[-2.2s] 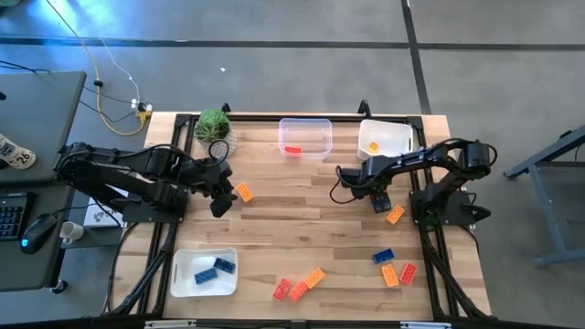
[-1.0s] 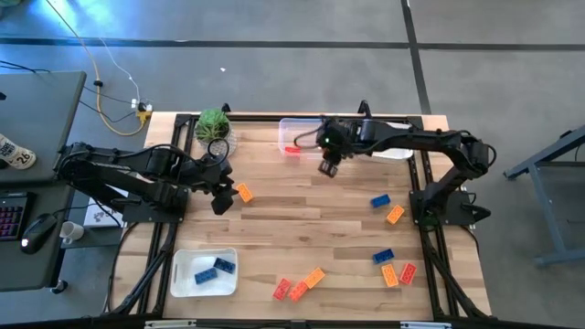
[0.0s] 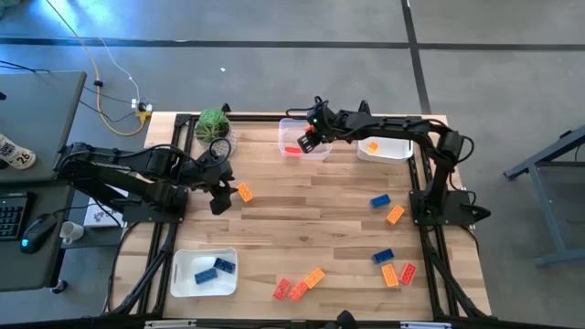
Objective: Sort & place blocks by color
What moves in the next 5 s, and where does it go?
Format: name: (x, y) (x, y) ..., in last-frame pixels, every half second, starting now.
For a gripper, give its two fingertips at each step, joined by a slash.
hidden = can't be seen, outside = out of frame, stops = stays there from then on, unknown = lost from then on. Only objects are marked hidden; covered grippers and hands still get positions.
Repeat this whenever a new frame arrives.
red block: (310, 131) (311, 147) stops
orange block: (244, 192) (244, 192) (244, 192) hidden hidden hidden hidden hidden hidden hidden (320, 184)
robot's left gripper: (235, 180)/(238, 190) (234, 179)/(238, 190) (230, 178)/(233, 192) (238, 186)/(232, 199) (245, 185)/(238, 196) (244, 185)/(236, 196) (246, 184)/(240, 194) (245, 192)/(244, 195) (269, 200)/(268, 204) (303, 192)/(302, 196) (321, 185)/(321, 189)
robot's right gripper: (308, 137)/(314, 133) (306, 137)/(314, 131) (299, 121)/(308, 115) (303, 110)/(312, 102) (310, 115)/(318, 107) (310, 115)/(319, 107) (311, 116)/(319, 107) (316, 138)/(322, 128) (321, 170)/(325, 157) (325, 189)/(326, 175) (325, 191)/(326, 176)

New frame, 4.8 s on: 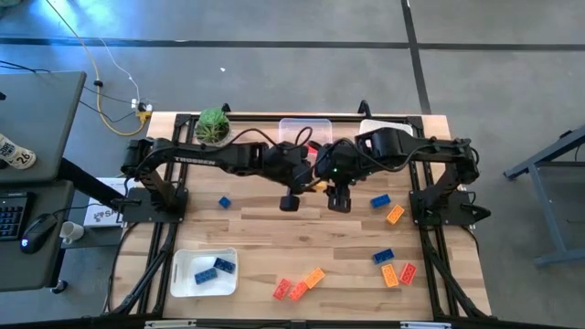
orange block: (319, 186) (320, 183) (321, 183) hidden hidden (381, 146) (388, 146) hidden hidden hidden hidden
robot's left gripper: (316, 185)/(315, 189) (326, 184)/(325, 188) (328, 183)/(327, 189) (326, 173)/(326, 184) (309, 174)/(309, 187) (294, 172)/(295, 184) (287, 169)/(287, 182) (277, 160)/(279, 173) (273, 157)/(275, 170) stops
robot's right gripper: (325, 191)/(326, 177) (324, 191)/(326, 177) (326, 187)/(326, 182) (337, 180)/(338, 176) (342, 165)/(345, 161) (367, 150)/(370, 146) (386, 147)/(389, 143) (392, 151)/(399, 143) (385, 162)/(391, 154) (372, 176)/(378, 168) (371, 188)/(374, 175)

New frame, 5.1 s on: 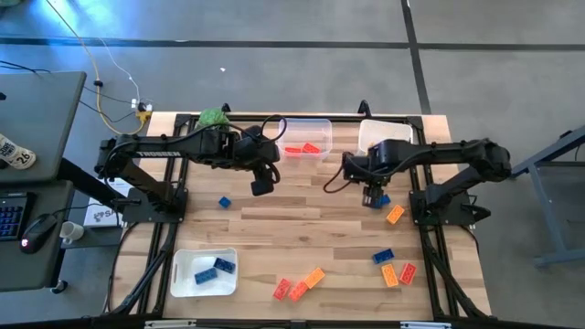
blue block: (380, 200) hidden hidden hidden (381, 201) hidden hidden hidden (301, 171) (295, 170) (292, 164)
robot's left gripper: (273, 156)/(275, 169) (273, 157)/(275, 169) (273, 156)/(275, 169) (273, 157)/(275, 170) (273, 157)/(275, 170) (273, 156)/(275, 169) (262, 147)/(265, 160) (253, 142)/(257, 156) (269, 151)/(271, 164) (276, 158)/(276, 172) (283, 160)/(283, 178)
robot's right gripper: (371, 192)/(373, 179) (382, 205)/(381, 193) (372, 209)/(370, 197) (377, 208)/(375, 196) (378, 207)/(377, 201) (359, 210)/(359, 203) (331, 200)/(331, 193) (310, 180)/(310, 173) (298, 175)/(298, 167) (292, 177)/(293, 169) (290, 167)/(291, 160)

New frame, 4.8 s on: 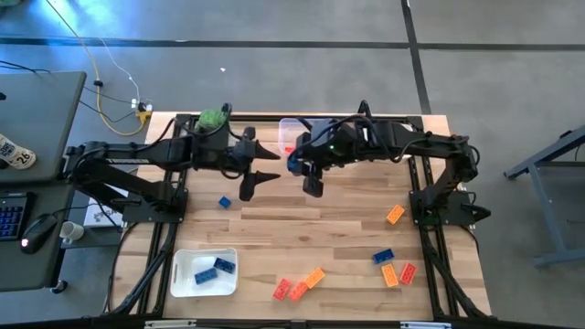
blue block: (293, 165) (290, 162) (287, 160) (284, 160) (277, 175) (250, 215) (223, 250) (214, 269) (221, 267) stops
robot's left gripper: (280, 159)/(281, 175) (289, 159)/(289, 177) (291, 155)/(292, 173) (291, 159)/(291, 166) (279, 177)/(279, 184) (243, 218)/(242, 224) (214, 253)/(212, 261) (205, 259)/(203, 269) (210, 253)/(207, 266) (229, 219)/(228, 233) (239, 176)/(243, 189)
robot's right gripper: (290, 168)/(291, 161) (287, 166)/(289, 159) (282, 163)/(284, 156) (281, 163)/(283, 156) (289, 173)/(293, 155) (295, 170)/(298, 151) (299, 161)/(303, 144) (302, 158)/(306, 141) (314, 163)/(319, 146) (328, 171)/(333, 154) (341, 195)/(345, 179)

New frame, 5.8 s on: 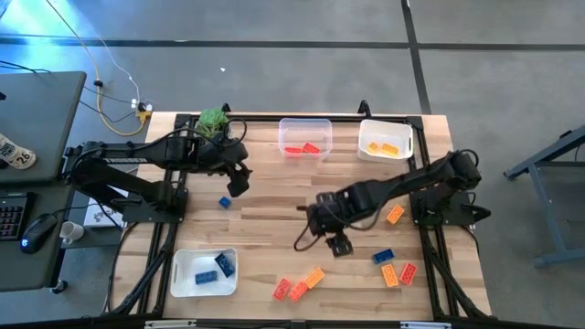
robot's left gripper: (246, 159)/(252, 171) (251, 162)/(257, 173) (251, 164)/(258, 173) (252, 165)/(260, 175) (254, 168)/(261, 178) (253, 169)/(260, 178) (255, 167)/(261, 178) (257, 166)/(261, 179) (257, 166)/(260, 179) (257, 160)/(260, 173) (260, 150)/(264, 163)
robot's right gripper: (326, 242)/(320, 225) (323, 263)/(314, 247) (324, 274)/(314, 260) (322, 283)/(311, 269) (318, 279)/(313, 270) (321, 267)/(319, 261) (322, 240)/(322, 233) (336, 209)/(337, 202) (353, 184)/(355, 178) (379, 169)/(383, 164) (390, 155)/(396, 152)

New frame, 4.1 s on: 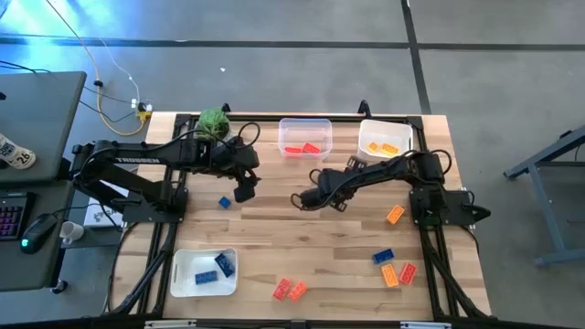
robot's left gripper: (257, 166)/(260, 179) (257, 158)/(261, 171) (260, 150)/(265, 162) (263, 166)/(268, 178) (264, 184)/(266, 197) (251, 183)/(255, 196) stops
robot's right gripper: (353, 181)/(356, 175) (381, 166)/(386, 162) (389, 152)/(395, 150) (383, 151)/(395, 147) (363, 145)/(376, 143) (337, 175)/(347, 170) (347, 214)/(357, 207) (366, 241)/(378, 236) (381, 255)/(393, 250) (383, 263)/(393, 256) (361, 257)/(369, 247)

